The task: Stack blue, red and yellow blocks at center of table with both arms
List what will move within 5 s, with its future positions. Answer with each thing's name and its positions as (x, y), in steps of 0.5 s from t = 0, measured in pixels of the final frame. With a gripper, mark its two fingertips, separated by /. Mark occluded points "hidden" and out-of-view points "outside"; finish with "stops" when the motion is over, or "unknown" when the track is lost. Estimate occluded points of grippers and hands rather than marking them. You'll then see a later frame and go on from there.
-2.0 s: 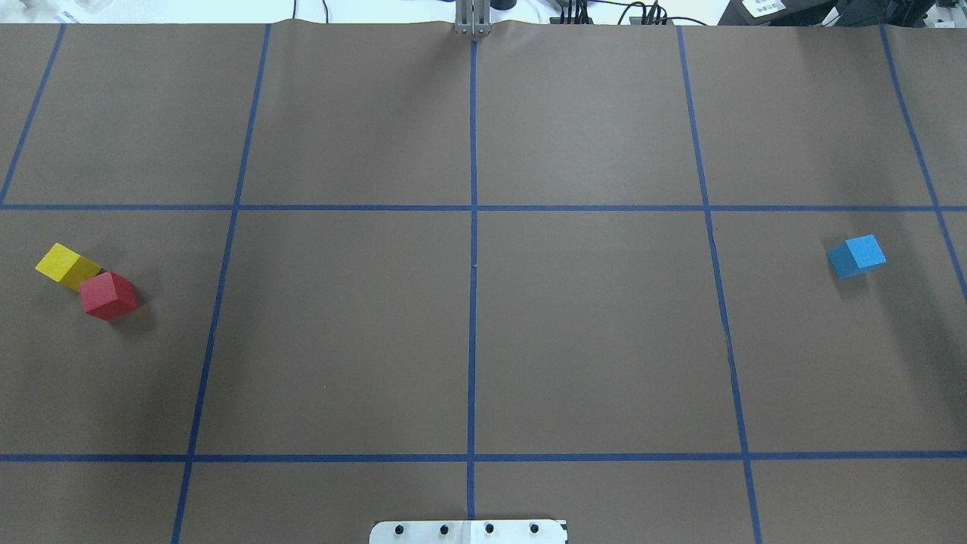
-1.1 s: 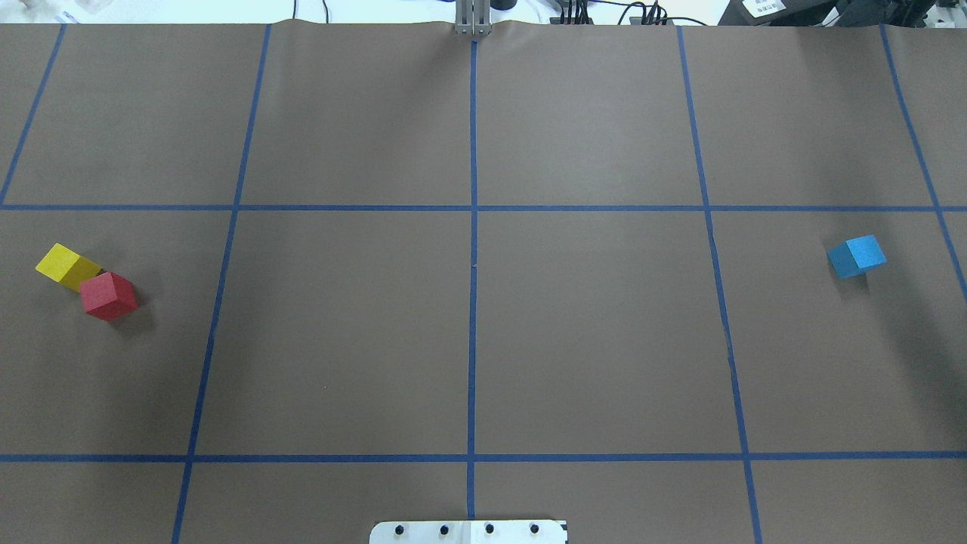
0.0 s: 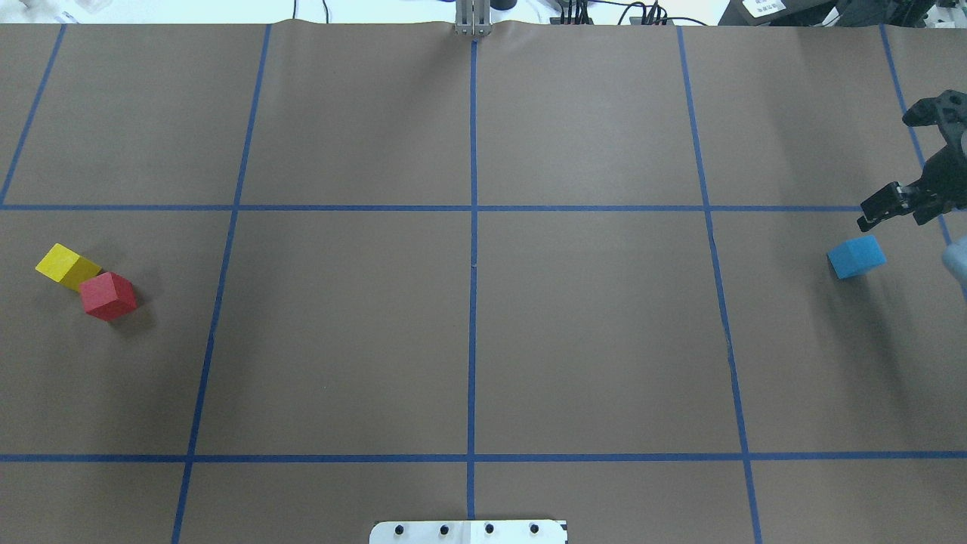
blue block: (857, 255) (857, 255) (857, 255) (842, 235) (788, 179) (665, 130) hidden hidden (480, 235) (472, 240) (470, 240)
robot's right gripper: (865, 224)/(918, 217) (846, 249)/(896, 240) (840, 265)/(886, 256) (834, 251)/(861, 245) (742, 166)/(771, 160) (568, 145)/(601, 143) (476, 208)/(509, 206) (468, 235)/(499, 233) (465, 242)/(496, 240) (457, 246)/(492, 246) (436, 218)/(492, 221)

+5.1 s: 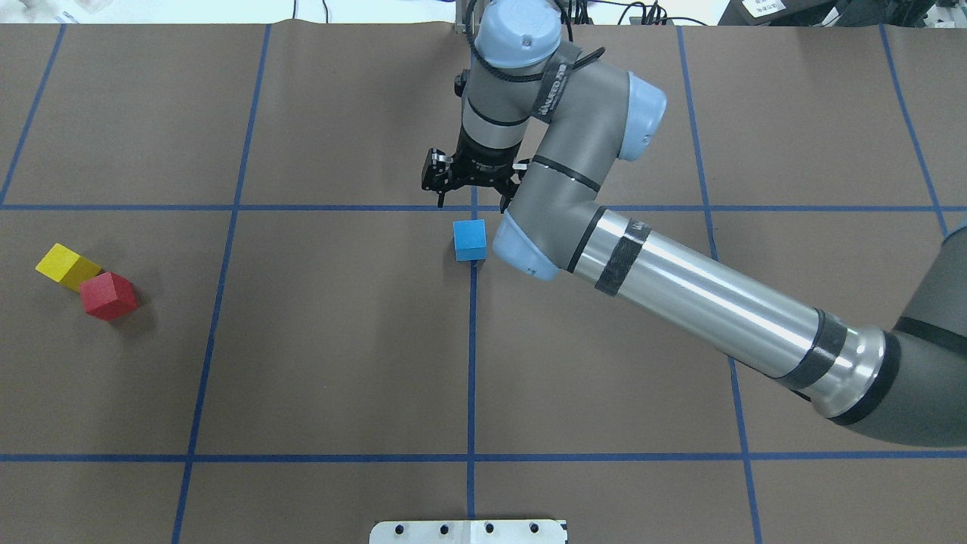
red block: (109, 296) (109, 296) (109, 296) (109, 296) (109, 296) (109, 296) (110, 296) (119, 291) (209, 236) (309, 218) (413, 217)
robot's left gripper: outside outside/(10, 157) (32, 213)/(95, 200) (70, 277)/(130, 259) (61, 293)/(122, 275) (73, 297)/(132, 280) (87, 300)/(133, 287) (104, 293)/(138, 283) (211, 226)/(247, 220) (358, 199)/(394, 199) (428, 204)/(461, 204)
robot's right gripper: (445, 206)/(501, 210) (564, 152)/(620, 155) (611, 143)/(666, 145) (616, 145)/(670, 147) (617, 147)/(672, 149) (620, 149)/(674, 151) (622, 150)/(676, 152) (622, 150)/(676, 152) (626, 152)/(680, 154) (646, 144)/(701, 146) (685, 130)/(739, 129)

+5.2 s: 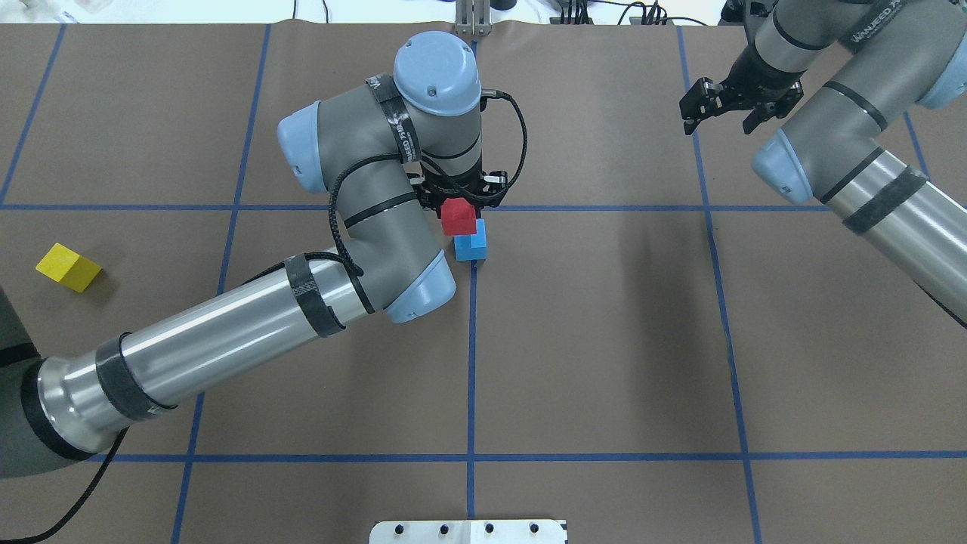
robot's left gripper: (441, 212)/(474, 212) (456, 219)/(488, 219) (453, 221)/(485, 222) (453, 221)/(486, 220) (438, 218)/(494, 218) (413, 178)/(476, 176) (227, 151)/(293, 160) (58, 166)/(117, 191) (29, 213)/(79, 235) (25, 227)/(75, 247) (30, 228)/(81, 247)

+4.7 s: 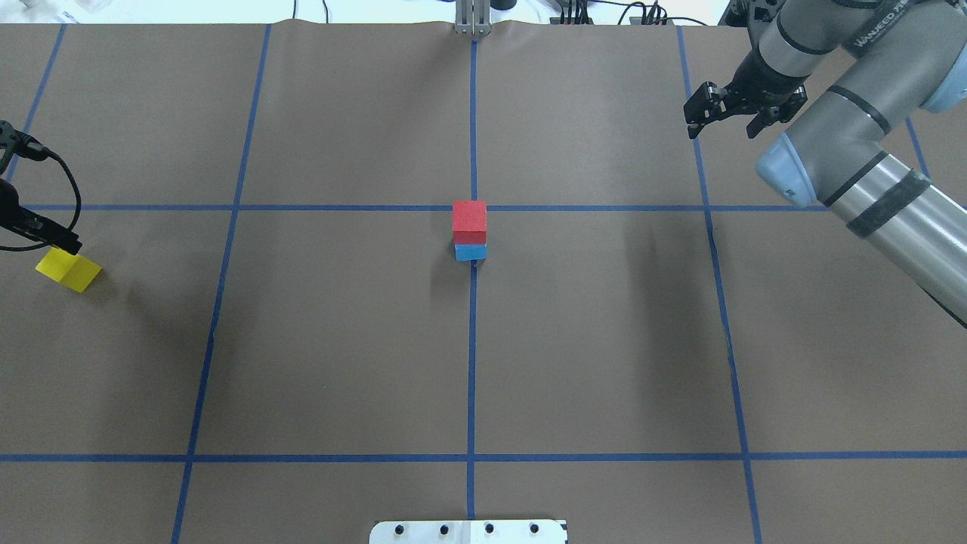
yellow block: (68, 267) (68, 267) (68, 267) (68, 267) (67, 267) (75, 261) (126, 222) (273, 195) (395, 186) (468, 196) (473, 201)
robot's left gripper: (26, 229)/(75, 249) (34, 230)/(84, 248) (44, 246)/(93, 264) (48, 258)/(97, 276) (47, 259)/(94, 277) (54, 273)/(82, 284) (98, 240)/(129, 249) (249, 198)/(290, 198) (404, 198)/(443, 191) (451, 208)/(487, 202) (455, 215)/(490, 210)

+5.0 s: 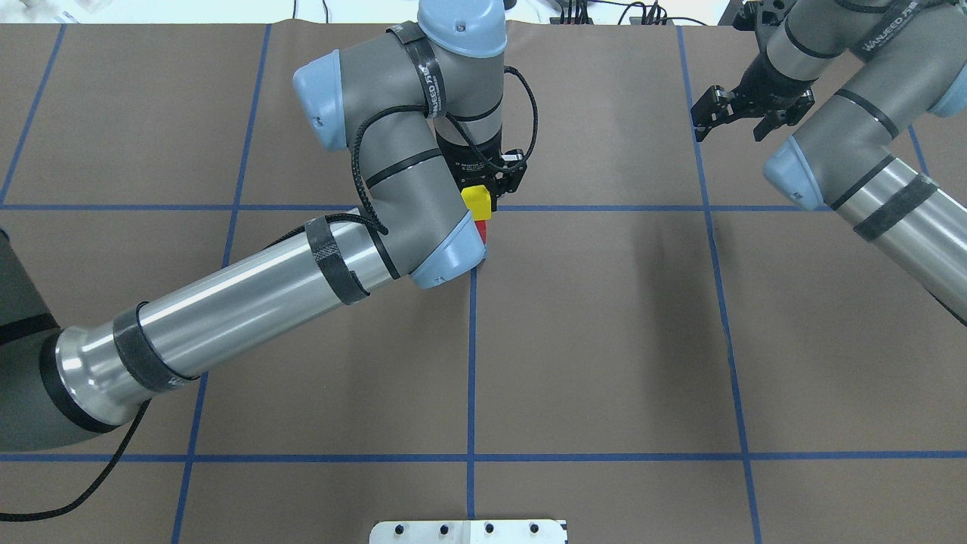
robot's left gripper: (455, 215)/(490, 210) (451, 215)/(486, 210) (451, 215)/(486, 210) (439, 216)/(498, 208) (434, 201)/(499, 193) (240, 158)/(314, 158) outside/(58, 139) outside outside outside outside
robot's right gripper: (700, 138)/(754, 137) (700, 139)/(754, 138) (701, 140)/(755, 138) (701, 140)/(755, 138) (713, 125)/(768, 125) (816, 114)/(870, 108) outside outside outside outside outside

